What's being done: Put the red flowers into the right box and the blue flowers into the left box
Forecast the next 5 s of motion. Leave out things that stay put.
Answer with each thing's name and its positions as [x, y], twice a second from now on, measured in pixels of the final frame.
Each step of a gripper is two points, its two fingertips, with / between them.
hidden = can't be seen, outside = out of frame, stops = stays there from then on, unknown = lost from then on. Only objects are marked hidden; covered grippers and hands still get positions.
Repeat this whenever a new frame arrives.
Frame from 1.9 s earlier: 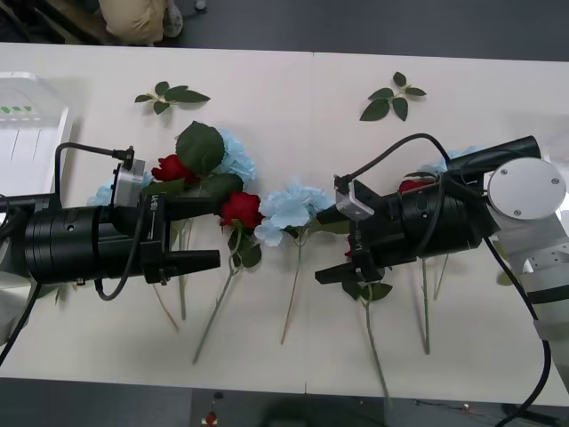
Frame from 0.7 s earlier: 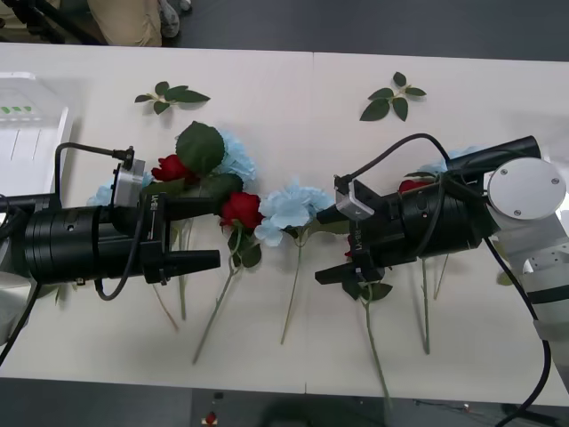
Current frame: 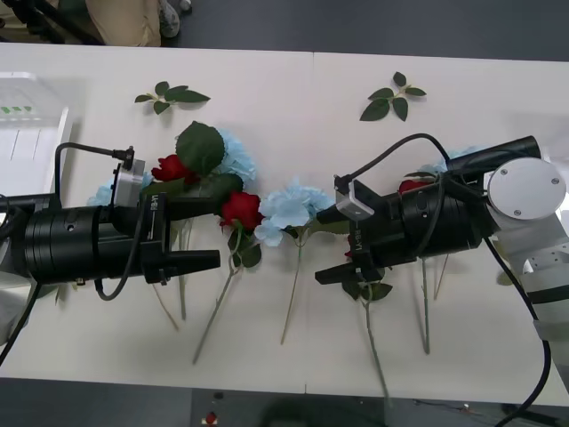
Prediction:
blue hydrangea: [461, 196] [461, 196] [461, 196] [461, 196] [461, 196] [461, 196] [461, 196] [461, 196] [461, 196] [458, 196] [451, 190]
robot's left gripper: [218, 255]/[215, 208] [218, 255]/[215, 208] [218, 255]/[215, 208] [218, 255]/[215, 208] [218, 255]/[215, 208] [200, 232]/[200, 184] [142, 221]/[117, 218] [136, 233]/[96, 259] [135, 237]/[91, 259] [150, 223]/[110, 244] [145, 228]/[136, 232]
robot's right gripper: [315, 274]/[316, 222] [315, 274]/[316, 222] [315, 274]/[316, 222] [315, 274]/[316, 222] [318, 280]/[320, 229] [356, 277]/[361, 231] [444, 211]/[481, 211] [472, 214]/[515, 218] [436, 222]/[477, 219] [440, 226]/[458, 224] [451, 223]/[451, 223]

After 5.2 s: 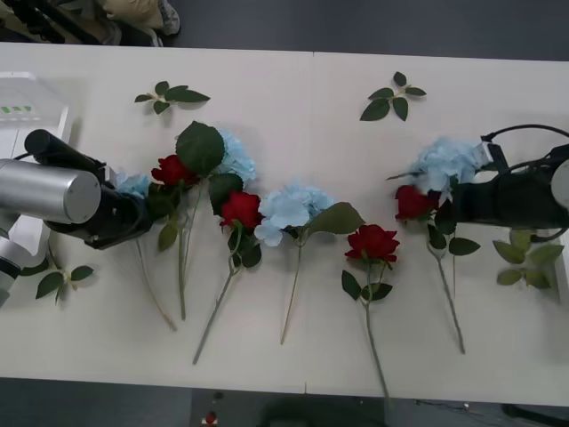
blue hydrangea: [139, 222] [111, 203] [0, 149] hidden hidden [4, 185] stops
blue hydrangea with dark leaves: [215, 181] [215, 181] [215, 181] [215, 181] [215, 181] [215, 181] [215, 181] [215, 181] [215, 180] [214, 179] [207, 170]
red rose: [436, 243] [440, 197] [402, 169] [413, 164] stops
blue hydrangea: [448, 187] [461, 122] [402, 125] [357, 163] [341, 156] stops
robot's left gripper: [140, 230]/[139, 230] [114, 214]/[113, 214] outside outside outside outside [45, 160]/[6, 142] [151, 210]/[109, 201] [194, 235]/[152, 215] [208, 243]/[173, 228] [189, 227]/[188, 227]
robot's right gripper: [447, 211]/[448, 211] [462, 152]/[462, 152] [402, 152]/[402, 152] [400, 163]/[416, 144] [424, 165]/[444, 146] [403, 141]/[430, 147] [390, 135]/[426, 152] [400, 150]/[440, 166] [396, 147]/[435, 163] [387, 160]/[426, 171] [395, 163]/[409, 167]

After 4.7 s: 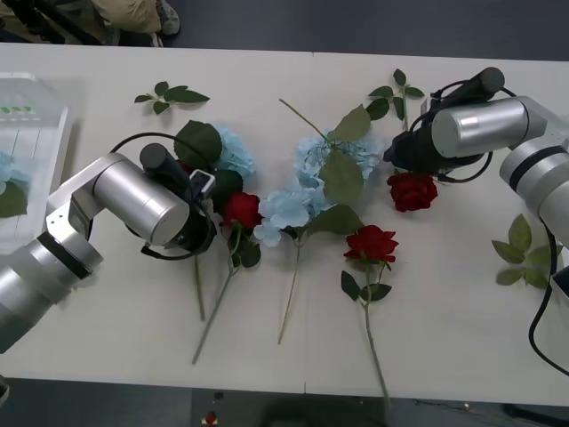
red rose: [188, 218] [160, 205] [157, 171] [160, 180] [155, 203] [154, 208] stops
blue hydrangea with dark leaves: [213, 178] [203, 165] [209, 123] [215, 147] [199, 171] [195, 174] stops
red rose: [413, 164] [410, 162] [418, 158] [537, 128] hidden hidden hidden hidden hidden hidden hidden
robot's left gripper: [205, 239]/[185, 229] [170, 220]/[170, 220] [166, 175]/[166, 175] [160, 186]/[155, 184] [176, 196]/[132, 174] [168, 187]/[121, 165] [178, 190]/[139, 160] [139, 168]/[93, 150] [154, 187]/[112, 167] [162, 201]/[123, 177] [166, 210]/[129, 187]
robot's right gripper: [386, 158]/[422, 168] [403, 166]/[403, 166] [406, 169]/[407, 169] [527, 125]/[527, 125] outside outside outside outside [500, 240]/[546, 232] [392, 299]/[439, 293] [342, 293]/[387, 298]

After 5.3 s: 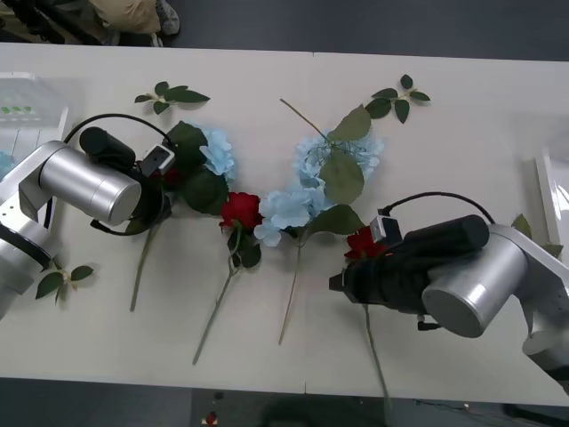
red rose: [154, 210] [141, 202] [131, 189] [123, 180] [168, 106] [229, 61] [303, 55] [379, 95] [394, 134] [400, 154] [402, 149]
blue hydrangea with dark leaves: [194, 179] [196, 181] [198, 176] [194, 180] [203, 174] [211, 170] [213, 171] hidden [213, 172] stops
red rose: [370, 289] [370, 289] [373, 289] [412, 265] hidden hidden hidden hidden hidden hidden hidden
robot's left gripper: [166, 211]/[136, 191] [152, 200]/[151, 200] [140, 186]/[140, 186] [127, 183]/[127, 183] [168, 129]/[168, 128] [225, 71]/[225, 70] [302, 62]/[301, 62] [367, 125]/[366, 125] [364, 172]/[364, 171] [387, 184]/[386, 184] [389, 178]/[389, 178]
robot's right gripper: [332, 284]/[377, 288] [346, 283]/[378, 285] [368, 275]/[368, 275] [406, 250]/[406, 250] outside outside outside outside [541, 195]/outside [458, 237]/[480, 207] [384, 228]/[399, 205]

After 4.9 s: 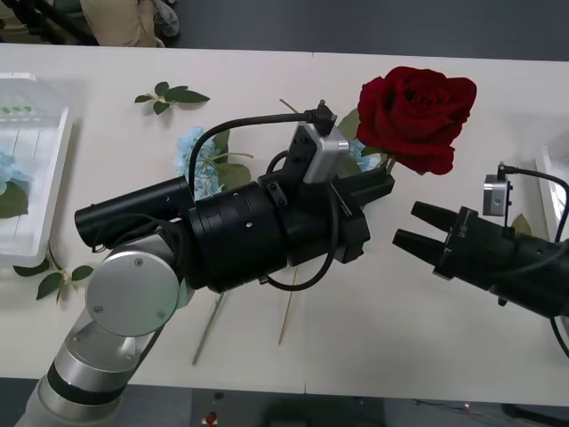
red rose: [402, 149] [405, 150] [404, 152] [410, 146] [422, 118] [541, 126] hidden hidden hidden [566, 161] [565, 165]
robot's left gripper: [389, 178]/[389, 178] [390, 178]/[390, 178] [390, 176]/[390, 176] [394, 183]/[385, 172] [412, 210]/[365, 149] [395, 210]/[352, 147] [229, 177]/[213, 134] [157, 141]/[151, 176] [178, 99]/[172, 152] [207, 114]/[206, 164] [228, 128]/[227, 170]
robot's right gripper: [397, 234]/[413, 209] [333, 227]/[345, 200] [303, 220]/[306, 213] [297, 212]/[297, 212] [330, 199]/[330, 198] [473, 214]/[474, 214] outside outside outside outside [526, 195]/[561, 234]

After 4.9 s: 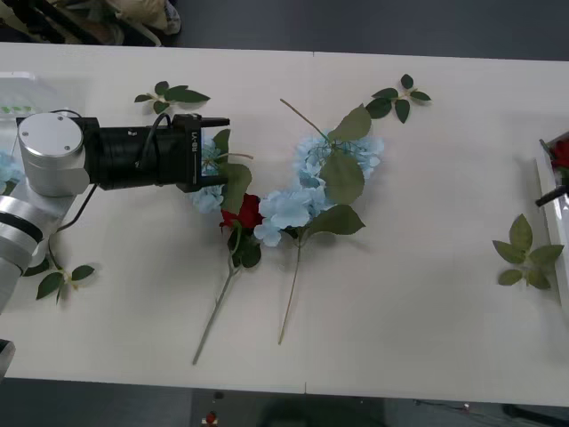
blue hydrangea with dark leaves: [213, 172] [213, 168] [189, 139] [64, 84] [7, 101] [7, 118] [16, 130] [25, 143] stops
blue hydrangea: [338, 154] [338, 154] [338, 154] [338, 154] [338, 154] [344, 146] [352, 135] [360, 125] [377, 87] [350, 86] [313, 109]
robot's left gripper: [228, 123]/[227, 174] [228, 147]/[228, 153] [213, 146]/[212, 146] [53, 130]/[53, 130] outside outside outside outside [34, 142]/[5, 109] [158, 222]/[126, 193] [231, 266]/[207, 225]
robot's right gripper: [547, 209]/outside [440, 135]/[462, 174] [361, 99]/[375, 135] [311, 104]/[322, 141] [301, 119]/[306, 145] [306, 139]/[306, 141] [312, 148]/[312, 149] [341, 124]/[341, 124] [396, 101]/[396, 101] [384, 157]/[384, 157] [343, 173]/[343, 173]

